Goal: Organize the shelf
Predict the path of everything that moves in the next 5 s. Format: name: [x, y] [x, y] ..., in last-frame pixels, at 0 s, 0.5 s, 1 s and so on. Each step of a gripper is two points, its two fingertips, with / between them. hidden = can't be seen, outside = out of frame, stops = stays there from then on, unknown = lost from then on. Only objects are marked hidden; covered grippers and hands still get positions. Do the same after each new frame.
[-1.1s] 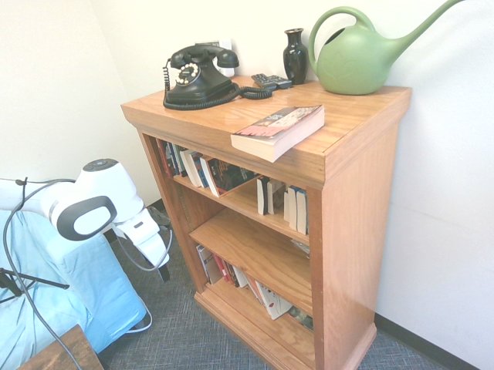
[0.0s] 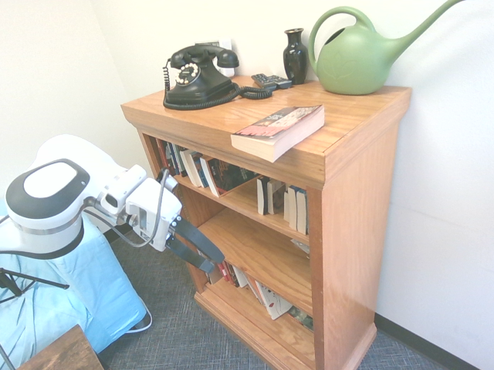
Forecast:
red and black paperback book: [279, 132] [279, 132] [279, 132] [279, 132] [279, 132] [279, 132] [279, 132] [280, 127] [284, 120] [235, 158] [194, 205]
gripper: [222, 252]/[213, 263] [240, 180]/[239, 219] [235, 140]/[244, 179] [240, 119]/[247, 156] [252, 117]/[259, 155] [264, 114]/[270, 152] [270, 120]/[274, 146] [273, 128]/[275, 138] [275, 123]/[276, 129] [221, 172]/[221, 176] [184, 220]/[182, 221]

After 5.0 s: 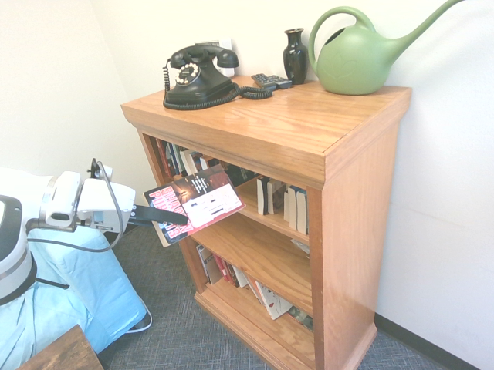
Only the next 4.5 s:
red and black paperback book: [194, 205] [196, 216] [202, 214] [206, 198] [211, 195] [212, 190] [222, 188] [230, 183] [235, 180] [236, 181]
gripper: [184, 220]/[182, 221] [188, 229]/[185, 230] [198, 223]/[195, 223] [199, 205]/[196, 207] [206, 202]/[204, 203] [203, 196]/[200, 196] [218, 196]/[215, 195] [225, 190]/[222, 190] [228, 188]/[225, 188] [230, 193]/[222, 194]

